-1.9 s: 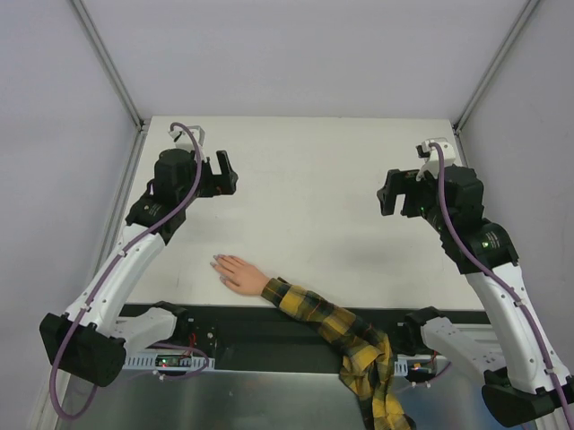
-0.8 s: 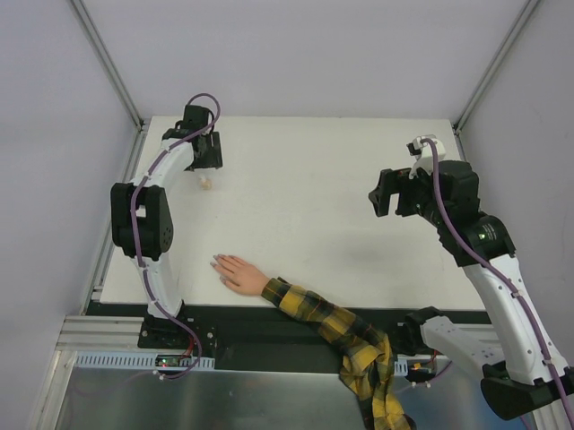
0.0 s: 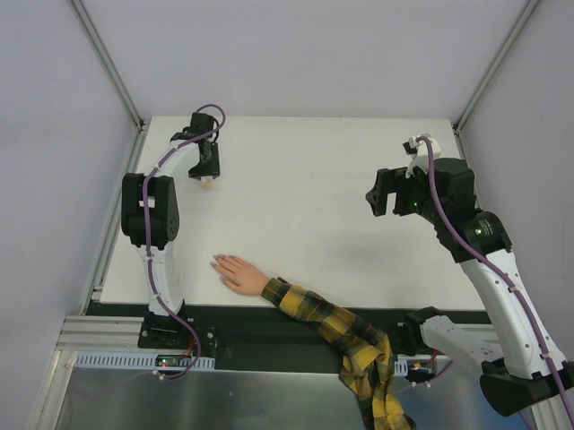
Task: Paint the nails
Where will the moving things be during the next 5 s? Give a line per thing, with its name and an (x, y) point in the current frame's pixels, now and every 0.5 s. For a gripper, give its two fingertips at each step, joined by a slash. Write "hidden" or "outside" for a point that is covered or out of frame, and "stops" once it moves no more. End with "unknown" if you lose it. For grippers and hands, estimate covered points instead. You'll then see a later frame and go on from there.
beige nail polish bottle: (206, 184) (207, 184) (233, 188) (278, 227) (290, 244) (291, 247) (291, 249) (291, 248) (300, 228) (306, 213) (308, 207)
white brush cap: (203, 176) (203, 176) (229, 181) (270, 219) (279, 236) (279, 239) (280, 241) (280, 240) (294, 219) (302, 204) (305, 197)
robot's left gripper: (201, 177)/(213, 177) (204, 176)/(208, 176) (220, 179)/(222, 179) (284, 220)/(284, 222) (284, 234)/(283, 237) (287, 240)/(286, 244) (288, 243)/(286, 246) (288, 240)/(286, 248) (287, 198)/(291, 224) (303, 178)/(308, 193) (308, 176)/(310, 187)
robot's right gripper: (368, 195)/(401, 188) (365, 196)/(398, 188) (347, 202)/(375, 193) (313, 229)/(323, 207) (302, 256)/(300, 234) (292, 263)/(287, 246) (290, 264)/(285, 252) (287, 262)/(285, 257) (294, 238)/(296, 232) (298, 217)/(301, 212) (299, 213)/(302, 208)

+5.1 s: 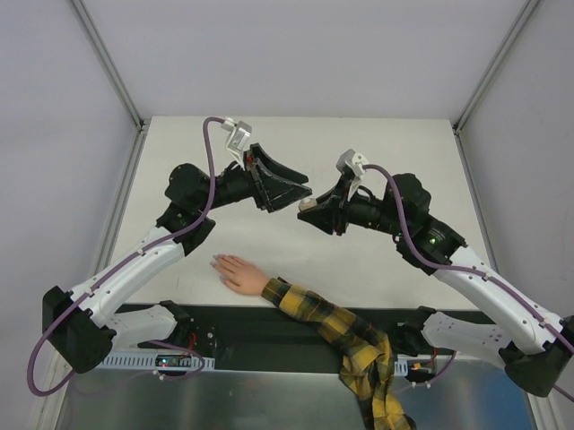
beige nail polish bottle: (309, 206) (312, 203) (318, 199) (321, 193) (313, 205) (314, 204) (318, 200) (322, 195) (316, 196) (316, 191) (323, 187)
white brush cap: (305, 196) hidden hidden (315, 181) (307, 193) (311, 193) (315, 188) (319, 184) (310, 184) (312, 180) (319, 175)
robot's left gripper: (308, 178)/(311, 188) (316, 187)/(317, 189) (315, 174)/(319, 174) (285, 168)/(304, 176) (310, 182)/(316, 198) (321, 184)/(322, 185) (315, 170)/(320, 171) (297, 168)/(311, 180) (317, 188)/(318, 196) (317, 168)/(320, 169) (305, 169)/(329, 178)
robot's right gripper: (299, 213)/(302, 207) (301, 209)/(304, 204) (309, 194)/(316, 190) (312, 195)/(318, 189) (303, 211)/(306, 205) (303, 205)/(308, 199) (306, 189)/(313, 185) (314, 197)/(318, 192) (299, 213)/(300, 208) (305, 189)/(313, 185) (317, 185)/(324, 181)

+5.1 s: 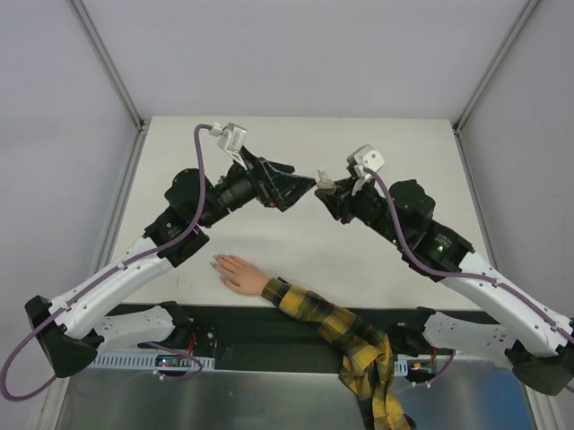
beige nail polish bottle: (326, 186) (311, 196) (313, 194) (321, 190) (324, 191) (314, 199) (315, 198) (322, 199) (315, 205) (313, 205) (318, 198)
white brush cap: (322, 174) (308, 182) (310, 180) (317, 178) (320, 179) (309, 184) (311, 184) (314, 186) (312, 194) (309, 194) hidden
robot's left gripper: (295, 167)/(315, 178) (313, 178)/(316, 186) (316, 178)/(317, 179) (322, 175)/(325, 175) (299, 167)/(314, 178) (318, 187)/(319, 190) (320, 182)/(323, 183) (315, 178)/(332, 189) (306, 184)/(315, 192) (315, 188)/(316, 189) (321, 182)/(323, 183)
robot's right gripper: (318, 189)/(324, 185) (302, 205)/(304, 201) (302, 201)/(305, 197) (315, 191)/(322, 187) (314, 198)/(318, 193) (303, 209)/(305, 204) (308, 194)/(315, 190) (311, 199)/(317, 194) (306, 213)/(309, 207) (302, 209)/(306, 204) (311, 199)/(318, 194)

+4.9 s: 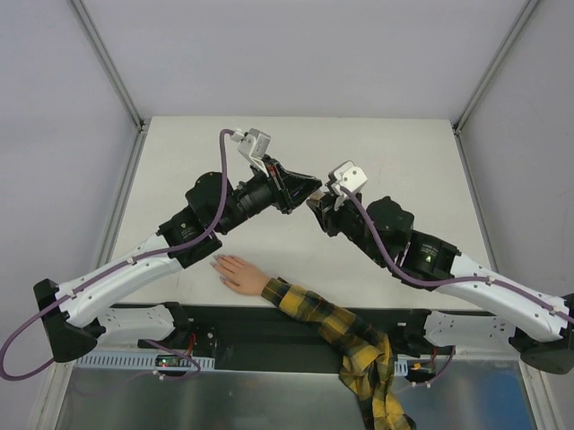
beige nail polish bottle: (317, 198) (324, 197) (310, 209) (310, 210) (310, 209) (310, 209) (309, 209) (309, 209) (309, 209) (314, 206) (336, 190)
white brush cap: hidden (317, 186) (306, 200) (307, 200) (306, 197) (304, 194) (303, 192) (302, 191) (300, 190) (294, 190) (277, 193)
robot's left gripper: (320, 181)/(322, 182) (308, 183)/(320, 195) (305, 186)/(312, 196) (310, 194)/(313, 199) (310, 197)/(311, 199) (309, 191)/(310, 193) (306, 189)/(308, 190) (305, 188)/(307, 190) (304, 188)/(305, 190) (299, 187)/(301, 188) (280, 188)/(282, 189)
robot's right gripper: (310, 198)/(317, 193) (312, 201)/(317, 195) (300, 214)/(304, 208) (301, 215)/(305, 208) (301, 215)/(305, 209) (300, 215)/(305, 209) (300, 215)/(305, 209) (300, 215)/(305, 209) (300, 215)/(305, 209) (301, 215)/(305, 208) (326, 194)/(331, 189)

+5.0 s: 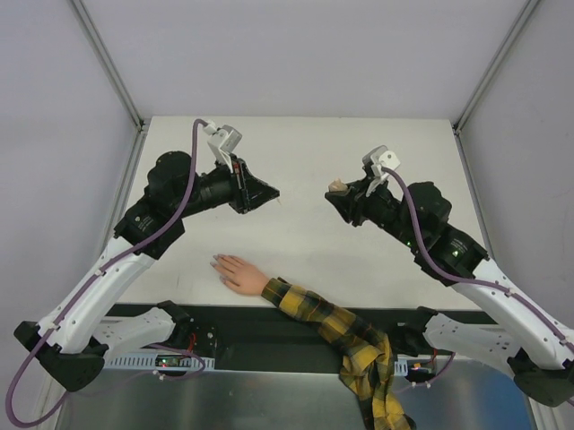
beige nail polish bottle: (338, 188) (339, 188) (346, 173) (345, 167) (343, 166) (344, 166) (345, 165) stops
white brush cap: (275, 193) hidden (218, 256) (217, 246) stops
robot's left gripper: (277, 189)/(279, 190) (233, 210)/(236, 210) (214, 249)/(217, 248) (210, 242)/(213, 241) (212, 244)/(215, 243) stops
robot's right gripper: (327, 193)/(333, 188) (330, 193)/(336, 189) (339, 176)/(346, 173) (339, 173)/(346, 170) (339, 173)/(345, 170) (339, 173)/(345, 170) (339, 172)/(346, 170) stops

